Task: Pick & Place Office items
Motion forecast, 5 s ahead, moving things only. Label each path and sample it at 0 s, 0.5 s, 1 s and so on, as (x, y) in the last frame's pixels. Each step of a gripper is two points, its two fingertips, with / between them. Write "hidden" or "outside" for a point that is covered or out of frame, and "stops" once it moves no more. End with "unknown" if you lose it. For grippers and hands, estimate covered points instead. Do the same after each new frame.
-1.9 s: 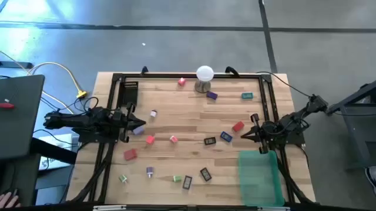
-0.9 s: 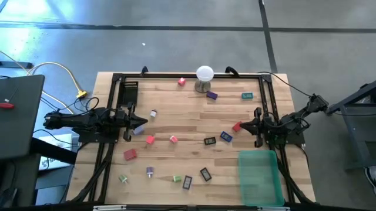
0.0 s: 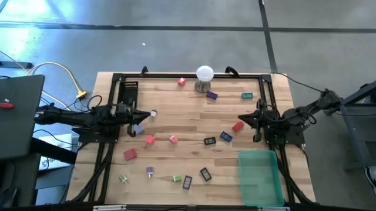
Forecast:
robot's right gripper: (236, 117)/(236, 117) (227, 103)/(228, 102) (234, 95)/(240, 87) (241, 91)/(248, 85) (240, 93)/(247, 87) (241, 97)/(248, 92) (239, 93)/(245, 87) (242, 96)/(248, 90) (239, 94)/(245, 87) (243, 99)/(247, 91) (247, 101)/(248, 93)

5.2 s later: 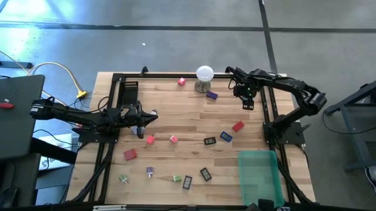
teal rectangular eraser: hidden hidden (247, 96) (247, 96) (247, 96) (247, 96) hidden hidden hidden (204, 120) (194, 131)
robot's left gripper: (158, 117)/(158, 117) (158, 119)/(158, 119) (158, 119)/(158, 119) (159, 119)/(159, 119) (159, 120)/(159, 120) (159, 120)/(159, 120) (159, 120)/(159, 120) (159, 120)/(159, 120) (161, 123)/(161, 124) (165, 120)/(165, 129) (176, 121)/(176, 130)
robot's right gripper: (247, 103)/(248, 94) (247, 102)/(248, 93) (247, 100)/(248, 92) (247, 101)/(248, 93) (246, 101)/(248, 93) (247, 97)/(248, 93) (249, 96)/(249, 91) (245, 96)/(246, 92) (217, 109)/(218, 104) (201, 124)/(201, 119) (193, 136)/(191, 130)

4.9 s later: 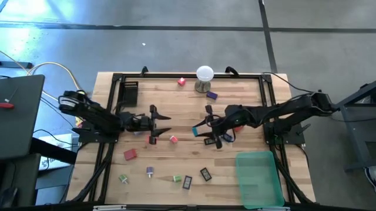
teal rectangular eraser: (195, 131) (191, 132) (192, 132) (189, 132) (187, 131) (185, 128) (185, 123) stops
robot's left gripper: (172, 120)/(172, 129) (181, 119)/(182, 128) (181, 117)/(182, 126) (182, 118)/(182, 131) (182, 117)/(182, 132) (183, 117)/(183, 131) (185, 114)/(186, 129) (189, 115)/(190, 130) (190, 114)/(191, 128) (190, 119)/(191, 125) (190, 121)/(191, 127)
robot's right gripper: (194, 134)/(192, 128) (190, 135)/(189, 129) (191, 135)/(189, 129) (187, 134)/(186, 128) (186, 133)/(185, 127) (184, 129)/(184, 123) (184, 125)/(184, 119) (184, 125)/(184, 119) (184, 126)/(184, 120) (185, 126)/(185, 120) (185, 126)/(186, 115)

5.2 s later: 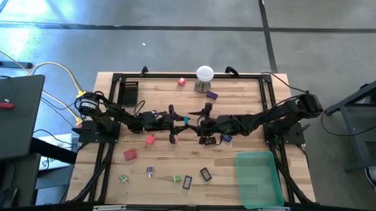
teal rectangular eraser: (186, 121) (187, 123) (182, 113) (173, 99) (152, 92) (139, 90) hidden hidden (130, 97) stops
robot's left gripper: (190, 121)/(191, 127) (190, 122)/(190, 128) (184, 113)/(186, 118) (174, 99)/(177, 103) (143, 92)/(148, 94) (135, 90)/(140, 90) (125, 94)/(130, 93) (124, 98)/(130, 98) stops
robot's right gripper: (187, 124)/(189, 113) (206, 115)/(210, 108) (218, 118)/(223, 110) (218, 119)/(221, 112) stops

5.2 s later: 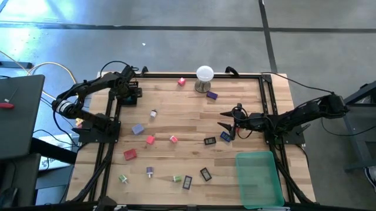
robot's left gripper: (126, 99)/(132, 99) (126, 99)/(133, 99) (127, 99)/(135, 99) (132, 95)/(139, 94) (143, 100)/(150, 102) (148, 111)/(154, 115) (149, 117)/(155, 121) (145, 114)/(153, 116) (148, 114)/(155, 116) stops

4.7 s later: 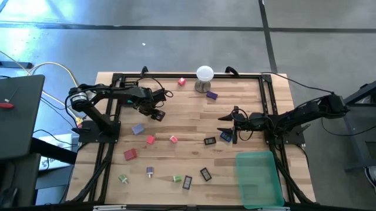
small white stamp with dark cap: hidden hidden hidden (192, 113) (197, 118) (197, 120) (196, 122) (200, 122) (205, 123) hidden hidden
robot's left gripper: (149, 114)/(154, 117) (150, 114)/(154, 116) (172, 103)/(175, 107) (195, 113)/(195, 118) (199, 118)/(199, 123) (199, 119)/(199, 125) (198, 119)/(198, 125) (198, 119)/(198, 125) (197, 119)/(197, 126) (196, 119)/(196, 129) (195, 119)/(195, 130)
robot's right gripper: (217, 128)/(218, 119) (217, 128)/(218, 119) (216, 127)/(217, 118) (215, 123)/(216, 114) (199, 122)/(201, 113) (193, 127)/(193, 118) (192, 125)/(192, 120) (193, 125)/(194, 120) (207, 126)/(208, 121) (217, 131)/(218, 126) (240, 148)/(242, 144)

